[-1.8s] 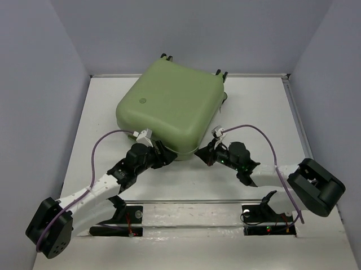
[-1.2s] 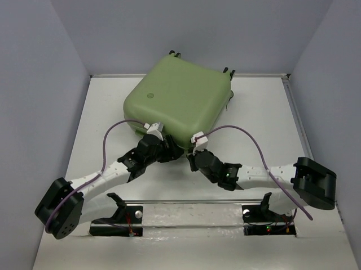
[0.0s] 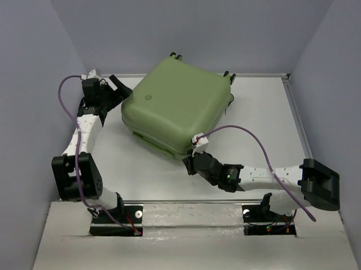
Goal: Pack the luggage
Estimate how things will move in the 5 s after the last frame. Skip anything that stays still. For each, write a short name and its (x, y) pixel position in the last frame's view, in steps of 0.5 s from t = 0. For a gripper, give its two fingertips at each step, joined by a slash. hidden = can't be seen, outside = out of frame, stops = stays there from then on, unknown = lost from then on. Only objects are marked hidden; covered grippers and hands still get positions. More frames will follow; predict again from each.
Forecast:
green hard-shell suitcase: (177, 106) (184, 109) (191, 113) (193, 116) (195, 119) (200, 120) (195, 114) stops
robot's left gripper: (119, 100)/(131, 91) (130, 97)/(141, 88) (142, 107)/(151, 101) (138, 110)/(147, 103) (144, 116)/(154, 110) (151, 123)/(165, 119) (168, 140)/(181, 139) (146, 105)/(161, 102) (138, 113)/(149, 104) (141, 144)/(151, 139) (172, 169)/(181, 167)
robot's right gripper: (181, 161)/(181, 161) (177, 160)/(177, 160) (150, 148)/(150, 148) (139, 157)/(147, 150) (220, 107)/(238, 108) (230, 99)/(245, 104) (207, 70)/(216, 73) (204, 53)/(210, 51) (216, 142)/(217, 141) (218, 160)/(221, 159) (212, 158)/(215, 156)

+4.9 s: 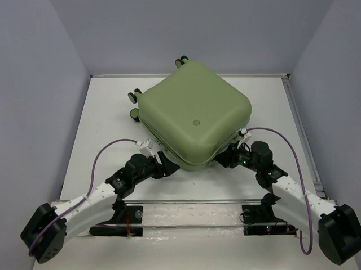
green hard-shell suitcase: (193, 113) (194, 112) (201, 111) (205, 108) (204, 108) (205, 111) (205, 111) (197, 115) (184, 117) (179, 114) (193, 113)
robot's left gripper: (169, 167)/(178, 165) (177, 166)/(186, 164) (188, 163)/(197, 162) (187, 161)/(197, 159) (149, 118)/(160, 112) (148, 94)/(159, 84) (152, 91)/(162, 81) (153, 90)/(158, 82) (124, 112)/(127, 104) (118, 117)/(121, 109) (135, 124)/(139, 117)
robot's right gripper: (213, 157)/(216, 155) (212, 158)/(212, 158) (206, 170)/(206, 170) (192, 161)/(192, 161) (192, 164)/(192, 164) (193, 169)/(193, 169) (193, 170)/(193, 170) (192, 171)/(192, 171) (200, 171)/(200, 171) (187, 169)/(187, 169) (186, 156)/(186, 156)

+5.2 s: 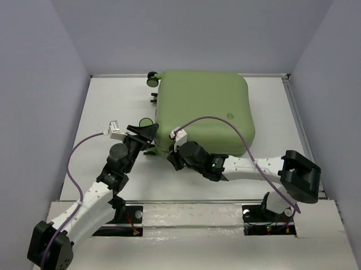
green hard-shell suitcase: (202, 113) (204, 114) (204, 114) (206, 115) (207, 114) (197, 107) (189, 103) (189, 103) (189, 103) (189, 103) (192, 100)
robot's left gripper: (152, 130)/(157, 124) (161, 141)/(166, 135) (161, 140)/(167, 135) (173, 148)/(181, 147) (178, 151)/(186, 152) (194, 160)/(194, 160) (194, 152)/(203, 158) (177, 149)/(193, 156) (184, 145)/(198, 151) (193, 143)/(200, 146) (200, 142)/(208, 144)
robot's right gripper: (166, 158)/(166, 158) (176, 160)/(176, 160) (165, 162)/(166, 161) (201, 152)/(216, 149) (245, 123)/(261, 131) (226, 101)/(242, 104) (223, 116)/(237, 113) (201, 163)/(207, 160) (197, 156)/(204, 152) (199, 154)/(199, 154) (201, 158)/(201, 158)

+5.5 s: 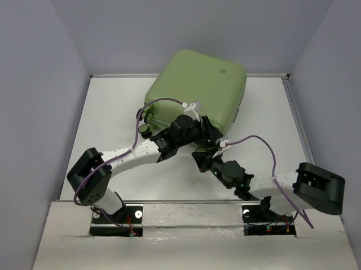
green hard-shell suitcase: (196, 96) (197, 98) (177, 105) (176, 105) (178, 104) (184, 101) (209, 96) (226, 97) (226, 97) (226, 97) (227, 93)
robot's left gripper: (215, 135)/(223, 134) (211, 135)/(220, 136) (161, 112)/(169, 113) (156, 116)/(173, 118) (145, 132)/(163, 135) (167, 132)/(177, 135) (214, 132)/(224, 134) (222, 133)/(232, 134) (223, 134)/(233, 134) (224, 133)/(233, 133) (220, 127)/(229, 125)
robot's right gripper: (190, 153)/(190, 153) (193, 156)/(193, 156) (205, 160)/(212, 157) (200, 165)/(214, 160) (198, 167)/(213, 161) (206, 156)/(218, 154) (221, 137)/(229, 136) (219, 147)/(226, 146) (219, 147)/(224, 146) (219, 147)/(219, 147) (205, 141)/(205, 141)

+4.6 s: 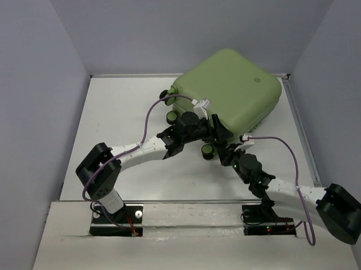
green hard-shell suitcase: (226, 97) (228, 92) (228, 95) (228, 95) (228, 95) (228, 95) (228, 95) (211, 95) (191, 94) (175, 94) (176, 95)
robot's left gripper: (224, 134)/(233, 134) (220, 123)/(229, 121) (209, 122)/(224, 126) (155, 98)/(173, 98) (160, 89)/(178, 95) (163, 87)/(177, 95) (169, 87)/(178, 93) (165, 101)/(176, 103) (155, 126)/(165, 124) (158, 130)/(166, 126) (161, 132)/(168, 128)
robot's right gripper: (215, 148)/(215, 148) (201, 137)/(201, 137) (192, 148)/(204, 147) (187, 163)/(200, 157) (194, 143)/(209, 135) (206, 134)/(224, 130) (248, 116)/(248, 116) (254, 117)/(254, 117) (222, 85)/(231, 88) (230, 103)/(230, 103) (221, 138)/(224, 137)

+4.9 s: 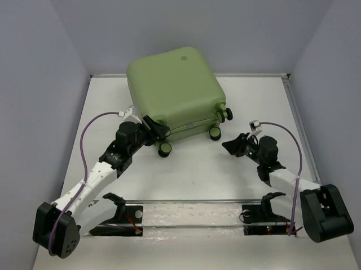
green hard-shell suitcase: (175, 95) (176, 96) (173, 97) (173, 97) (173, 97) (174, 96) (186, 93) (188, 93) (187, 98) stops
robot's left gripper: (160, 131)/(168, 127) (162, 134)/(169, 129) (162, 135)/(169, 131) (162, 135)/(169, 131) (162, 135)/(169, 131) (167, 134)/(173, 129) (181, 130)/(187, 124) (178, 126)/(183, 120) (177, 135)/(181, 130) (175, 134)/(180, 129) (166, 134)/(173, 130)
robot's right gripper: (221, 143)/(224, 143) (216, 124)/(221, 123) (215, 125)/(215, 125) (214, 125)/(217, 124) (214, 123)/(215, 123) (200, 130)/(200, 130) (167, 147)/(167, 147) (147, 154)/(150, 152) (172, 151)/(184, 142) (165, 140)/(178, 131) (161, 138)/(170, 132)

